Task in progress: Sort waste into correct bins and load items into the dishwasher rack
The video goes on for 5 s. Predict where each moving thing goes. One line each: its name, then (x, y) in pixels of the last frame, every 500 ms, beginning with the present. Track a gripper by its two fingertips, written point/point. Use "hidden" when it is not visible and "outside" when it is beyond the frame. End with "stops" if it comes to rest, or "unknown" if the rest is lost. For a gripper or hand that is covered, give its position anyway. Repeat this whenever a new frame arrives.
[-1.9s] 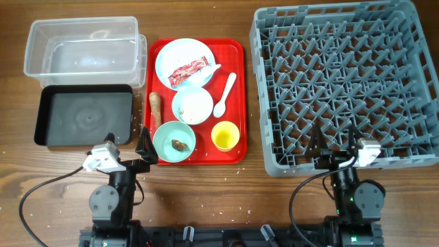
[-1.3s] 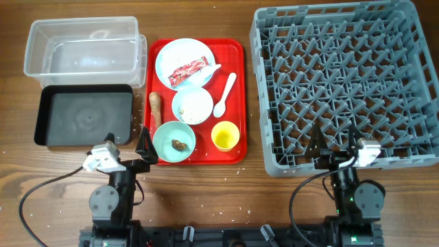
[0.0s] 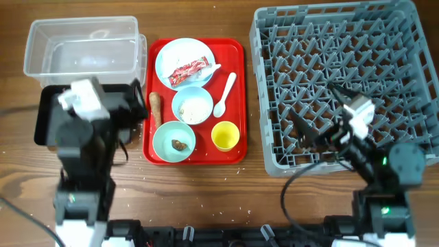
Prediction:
red candy wrapper: (188, 71) (187, 72) (187, 73) (178, 63) (106, 45) (116, 60) hidden hidden (116, 60) (116, 60) hidden
crumpled white napkin: (192, 67) (193, 67) (193, 67) (187, 47) (113, 17) (105, 51) stops
light blue bowl: (192, 106) (192, 106) (192, 106) (192, 106) (192, 106) (192, 106) (192, 106) (192, 106) (189, 104) (182, 100) (136, 115)
white rice: (194, 110) (194, 110) (194, 110) (194, 110) (194, 110) (194, 110) (194, 110) (194, 111) (191, 110) (182, 105) (134, 119)
robot's left gripper: (98, 88)/(137, 81) (158, 36)/(190, 42) (180, 60)/(206, 70) (188, 52)/(188, 52) (108, 15)/(108, 15) (90, 32)/(122, 26) (153, 66)/(184, 63) (205, 100)/(222, 98) (212, 103)/(212, 103) (213, 92)/(213, 92) (154, 100)/(154, 100)
robot's right gripper: (290, 109)/(326, 83) (283, 92)/(310, 83) (281, 99)/(308, 94) (283, 99)/(308, 95) (285, 97)/(311, 92) (287, 96)/(314, 91) (287, 93)/(316, 87) stops

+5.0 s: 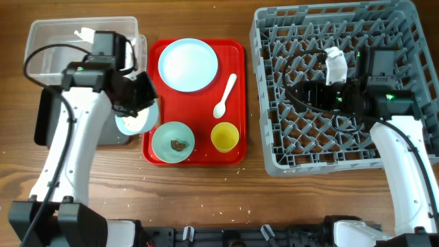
light blue bowl: (136, 115) (93, 118) (91, 115) (84, 101) (79, 92) (91, 90) (121, 87) (158, 96) (184, 108) stops
white rice: (134, 119) (89, 124) (89, 124) (85, 125) stops
robot's left gripper: (154, 100)/(154, 100) (101, 101)/(101, 101) (90, 101)/(90, 101) (76, 93)/(76, 93) (67, 82)/(67, 82) (69, 84)/(69, 84) (85, 84)/(85, 84) (190, 91)/(190, 91) (189, 95)/(208, 93) (188, 146)/(198, 145) (195, 136)/(195, 136)

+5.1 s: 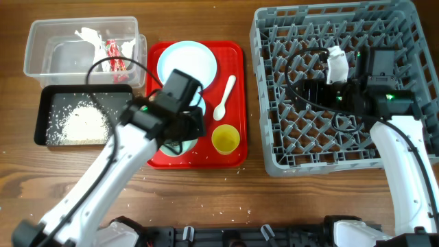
mint green bowl: (176, 135) (141, 123) (106, 111) (124, 120) (154, 135) (178, 146) stops
brown food scrap: hidden hidden (101, 119) (96, 120) (90, 120) (85, 120) (85, 120) (85, 120) (85, 120) hidden hidden
brownish carrot: hidden hidden (156, 115) (156, 115) (156, 115) (156, 115) hidden (156, 115) (156, 115) (159, 112) (130, 90)
robot's left gripper: (196, 128)/(196, 128) (143, 111)/(144, 111) (105, 99)/(105, 99) (87, 88)/(87, 88) (157, 113)/(157, 113) (197, 149)/(203, 149) (167, 115)/(187, 111) (148, 113)/(163, 105) (149, 113)/(161, 107) (157, 112)/(159, 111) (134, 79)/(136, 77)

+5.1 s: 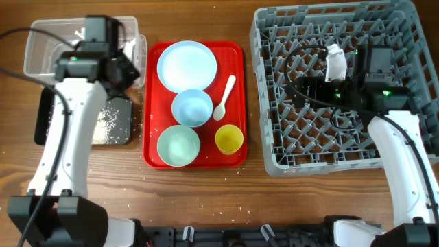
brownish carrot: (126, 86) (97, 108) (98, 112) (98, 113) (98, 113) (98, 113) (98, 113) hidden hidden hidden hidden
yellow cup: (229, 139) (229, 139) (229, 139) (228, 135) (226, 130) (224, 121) (222, 90) (224, 84) (225, 86) (240, 81) (271, 82)
robot's left gripper: (121, 81)/(124, 79) (88, 117)/(90, 113) (90, 111)/(100, 98) (192, 110)/(211, 107) (217, 136)/(220, 136) (209, 120)/(209, 120) (208, 94)/(208, 94) (209, 90)/(209, 90) (210, 91)/(210, 90) (210, 92)/(210, 89) (191, 90)/(198, 85)
robot's right gripper: (286, 89)/(315, 86) (286, 88)/(315, 86) (286, 89)/(315, 87) (286, 89)/(315, 87) (286, 91)/(315, 89) (284, 89)/(311, 87) (253, 85)/(265, 72) (246, 94)/(242, 70) (233, 98)/(228, 77) (237, 90)/(234, 75) (278, 83)/(291, 85)

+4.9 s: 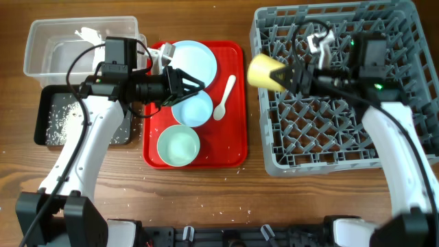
light blue bowl: (192, 108) (192, 108) (192, 108) (193, 108) (200, 106) stops
mint green bowl: (178, 145) (178, 145) (178, 145) (179, 145) (182, 146) hidden (295, 19) (292, 23) (294, 27) (269, 36) (272, 38)
yellow cup: (267, 73) (293, 137) (290, 138) (292, 138) (292, 138) (292, 138) (292, 138) (295, 140) stops
robot's left gripper: (199, 90)/(204, 86) (161, 91)/(173, 86) (159, 93)/(173, 86) (125, 92)/(149, 85) (87, 101)/(120, 88) stops
robot's right gripper: (272, 75)/(282, 76) (288, 133)/(311, 134) (279, 131)/(309, 132) (197, 112)/(217, 109) (199, 144)/(199, 144) (313, 32)/(313, 32) (307, 14)/(307, 14) (302, 24)/(302, 24) (306, 26)/(306, 25) (288, 28)/(288, 28) (304, 17)/(304, 17)

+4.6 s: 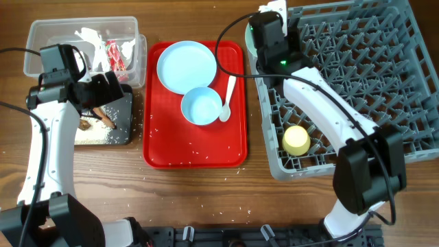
light blue bowl: (201, 106) (201, 106) (201, 106) (201, 106) (201, 106) (236, 77) (292, 47) (313, 73) (307, 77) (299, 88) (286, 105)
mint green bowl: (263, 38) (274, 38) (281, 43) (276, 60) (276, 60) hidden hidden hidden (276, 60) stops
robot's right gripper: (285, 31)/(285, 31) (301, 22)/(301, 21) (280, 28)/(291, 17) (232, 26)/(247, 13) (203, 89)/(226, 88) (219, 110)/(220, 110) (333, 57)/(333, 57) (322, 70)/(322, 70) (326, 67)/(326, 67) (301, 78)/(303, 76) (252, 104)/(276, 80)

